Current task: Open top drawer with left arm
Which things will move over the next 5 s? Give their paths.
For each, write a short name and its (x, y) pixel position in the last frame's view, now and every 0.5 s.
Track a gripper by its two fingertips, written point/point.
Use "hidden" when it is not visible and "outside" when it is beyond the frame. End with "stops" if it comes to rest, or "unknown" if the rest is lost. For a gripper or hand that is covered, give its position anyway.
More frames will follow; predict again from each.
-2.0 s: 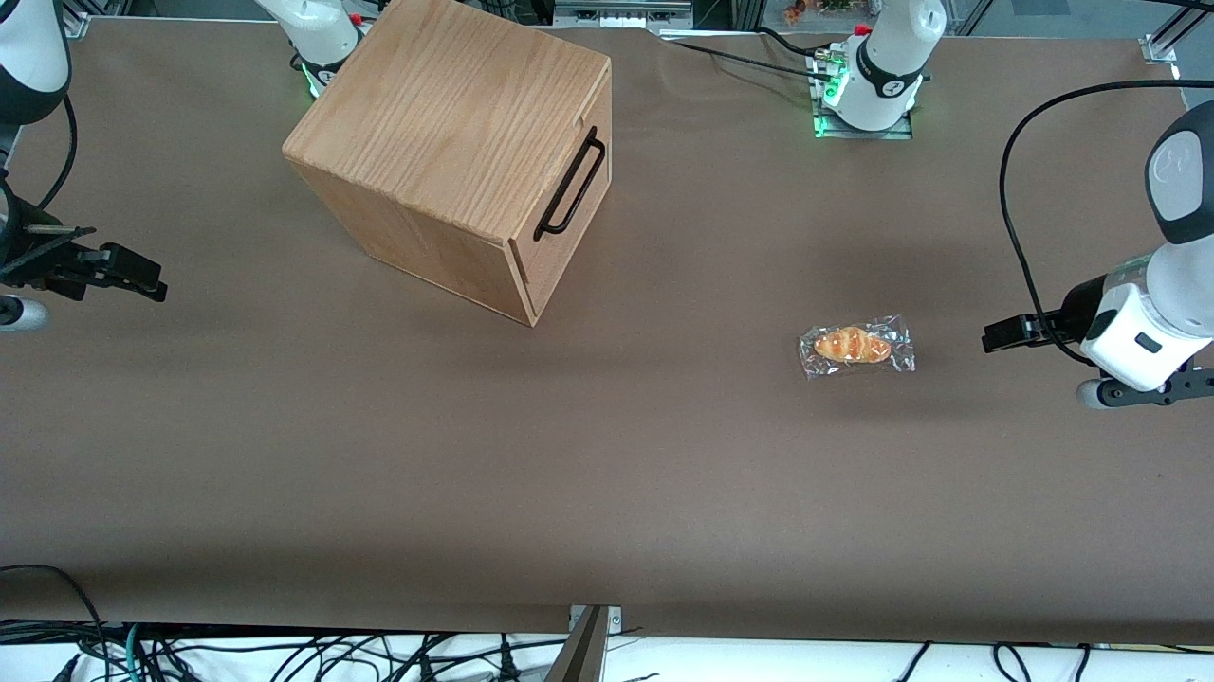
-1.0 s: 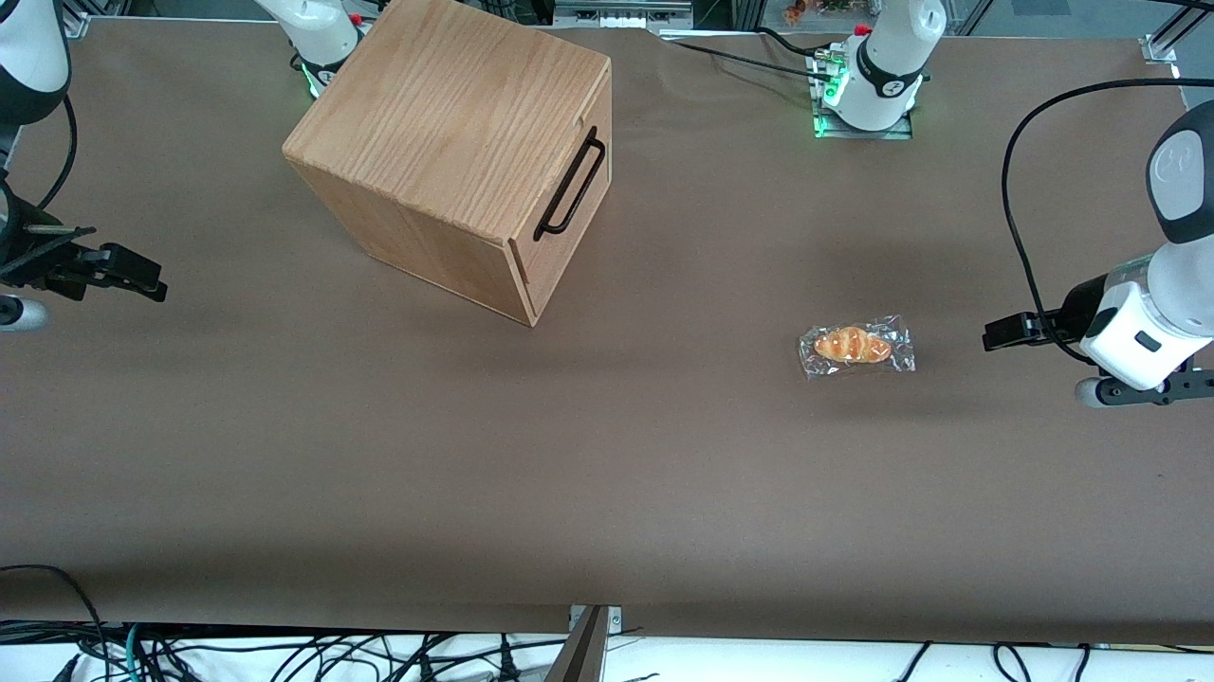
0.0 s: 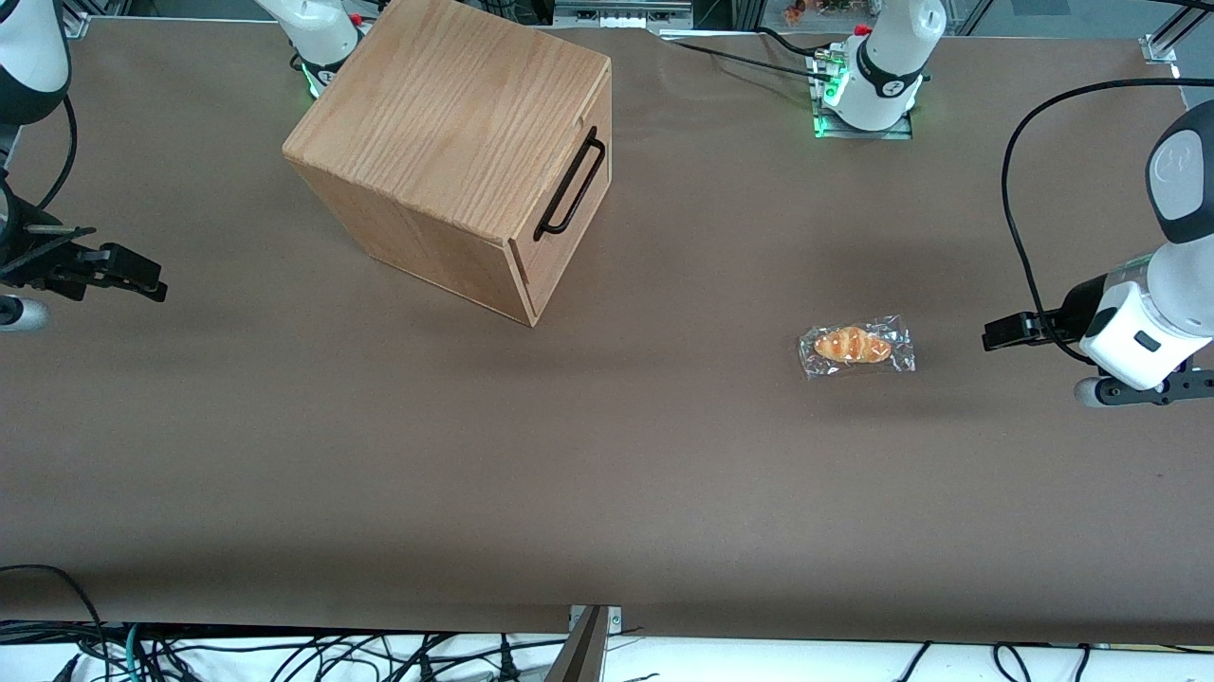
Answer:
gripper: (988, 342)/(1056, 336) (988, 342)/(1056, 336) (980, 340)/(1048, 335) (938, 331)/(1007, 331) (854, 312)/(924, 315) (776, 283)/(842, 288) (687, 246)/(750, 258) (633, 233)/(694, 248) (586, 208)/(643, 226) (576, 202)/(633, 220) (564, 199)/(619, 217)

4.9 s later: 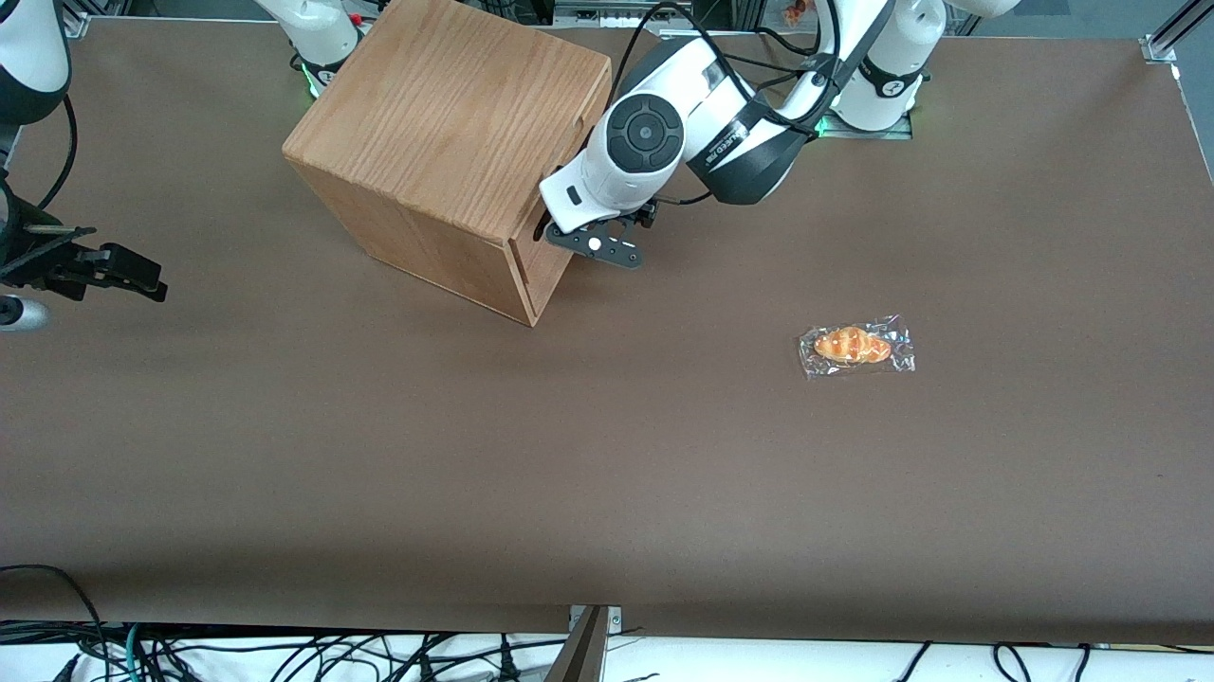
wooden top drawer with black handle: (486, 142) (486, 142) (486, 142) (486, 142) (486, 142) (486, 142) (487, 143) (501, 149) (515, 155) (531, 161) (550, 169)
gripper: (567, 199)/(623, 217) (561, 198)/(616, 217) (563, 199)/(618, 218) (575, 209)/(628, 230) (570, 203)/(624, 225) (569, 203)/(623, 225) (571, 206)/(624, 228) (575, 210)/(628, 231) (585, 216)/(638, 237) (613, 234)/(668, 252) (625, 241)/(680, 259)

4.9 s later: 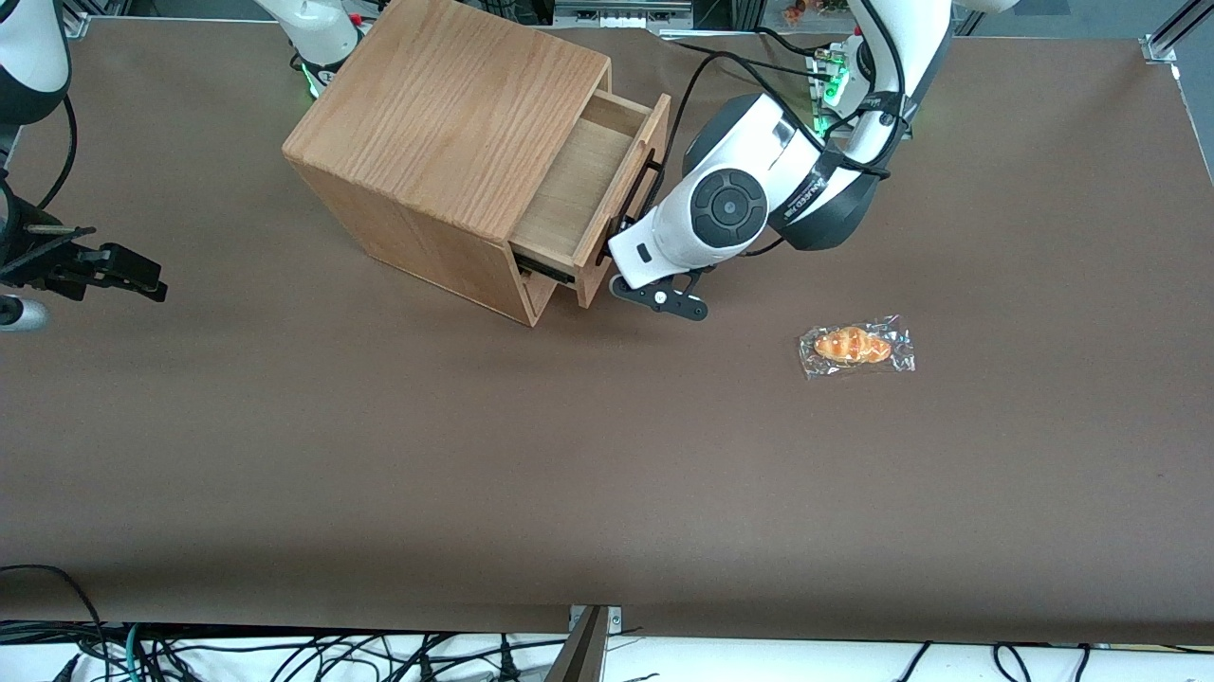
wooden top drawer with black handle: (548, 169) (556, 172) (562, 175) (568, 177) stops
gripper: (625, 241)/(680, 259) (631, 244)/(686, 262) (640, 246)/(695, 263) (650, 246)/(706, 263) (672, 254)/(730, 269) (679, 255)/(737, 269) (769, 293)/(831, 297) (870, 317)/(935, 311) (968, 327)/(1035, 324) (1009, 341)/(1081, 339) (1014, 356)/(1089, 357)

